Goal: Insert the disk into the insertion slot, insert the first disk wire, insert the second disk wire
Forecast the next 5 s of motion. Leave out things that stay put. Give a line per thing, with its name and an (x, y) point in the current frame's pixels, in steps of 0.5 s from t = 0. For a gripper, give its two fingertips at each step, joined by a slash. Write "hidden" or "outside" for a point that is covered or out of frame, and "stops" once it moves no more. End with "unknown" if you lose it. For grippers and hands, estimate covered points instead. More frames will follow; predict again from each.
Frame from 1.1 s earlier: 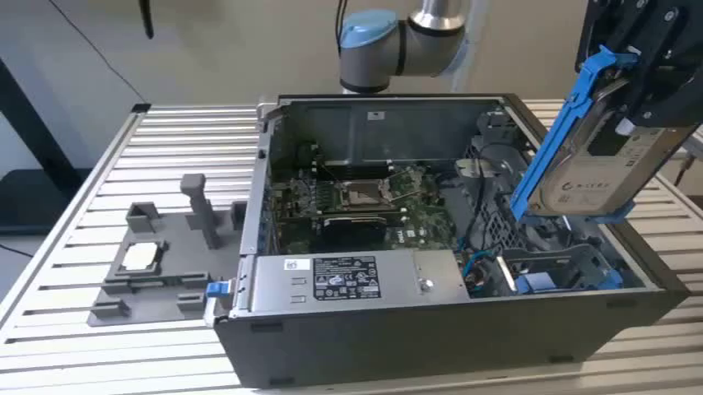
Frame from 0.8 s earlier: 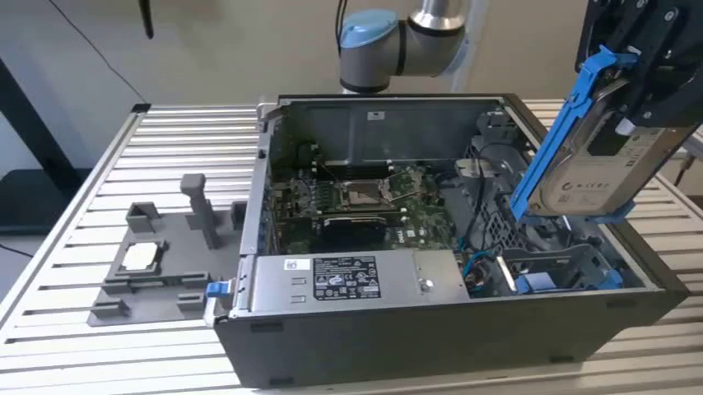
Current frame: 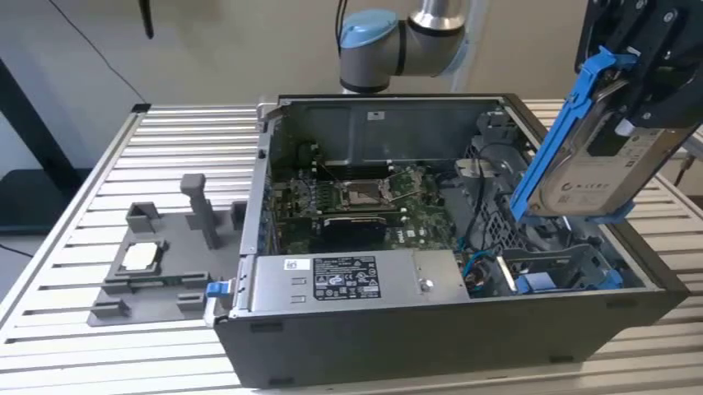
hard disk in blue caddy: (610, 142) (609, 149) (609, 156) (609, 163) (609, 170) (606, 177) (602, 185) (599, 192) (595, 200) (591, 206) (584, 212)
gripper: (588, 135)/(604, 150) (586, 139)/(602, 155) (586, 146)/(602, 161) (587, 155)/(604, 171) (589, 163)/(606, 180) (591, 169)/(608, 186) (589, 178)/(605, 195) (582, 187)/(597, 204) (576, 192)/(592, 209) (573, 196)/(588, 213) (565, 202)/(579, 218)

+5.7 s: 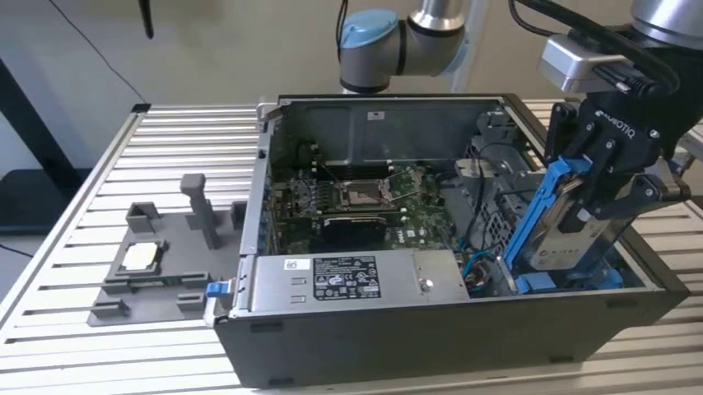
hard disk in blue caddy: (574, 221) (557, 254) (539, 288) (535, 295) stops
gripper: (557, 207)/(570, 223) (556, 206)/(570, 223) (554, 201)/(575, 227) (556, 198)/(577, 224) (556, 196)/(577, 222) (556, 192)/(577, 218) (555, 186)/(575, 211) (555, 184)/(575, 209) (553, 183)/(572, 207) (550, 180)/(569, 204) (545, 178)/(565, 201)

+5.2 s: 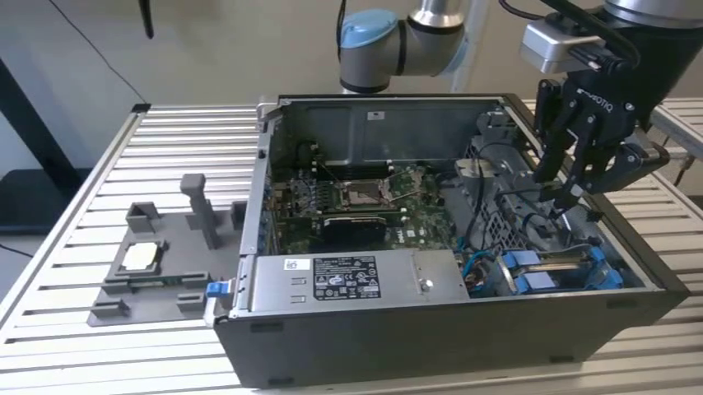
black disk wire: (514, 197) (514, 197) (514, 197) (514, 197) (514, 197) (515, 198) (518, 199) (521, 200) (523, 201) stops
gripper: (545, 178)/(565, 200) (546, 181)/(561, 198) (548, 184)/(558, 196) (550, 187)/(555, 193) (550, 187)/(555, 193) (550, 187)/(555, 193) (555, 192)/(560, 198) (558, 195)/(563, 201) (562, 199)/(568, 205) (566, 204)/(571, 210) (569, 208)/(574, 214)

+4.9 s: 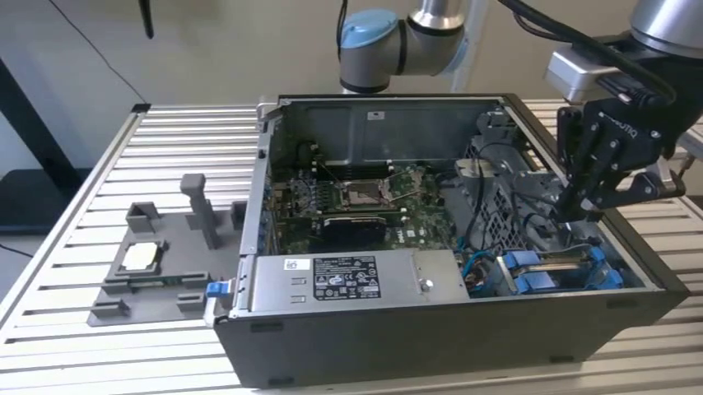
black disk wire: (527, 202) (530, 203) (533, 203) (535, 204) (536, 204) stops
gripper: (568, 207)/(574, 213) (572, 210)/(577, 217) (574, 214)/(579, 220) (576, 216)/(581, 223) (577, 220)/(582, 226) (576, 223)/(582, 230) (578, 227)/(583, 233) (578, 229)/(582, 235) stops

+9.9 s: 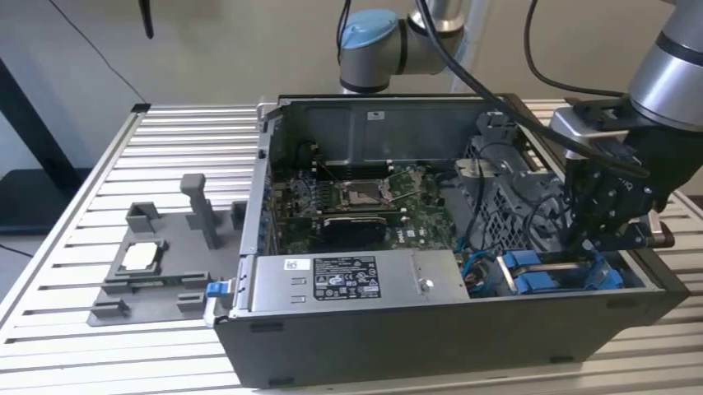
gripper: (570, 241)/(575, 248) (572, 235)/(580, 246) (578, 226)/(587, 238) (582, 218)/(591, 230) (579, 211)/(588, 223) (581, 206)/(590, 217) (588, 204)/(596, 215) (594, 203)/(603, 214) stops

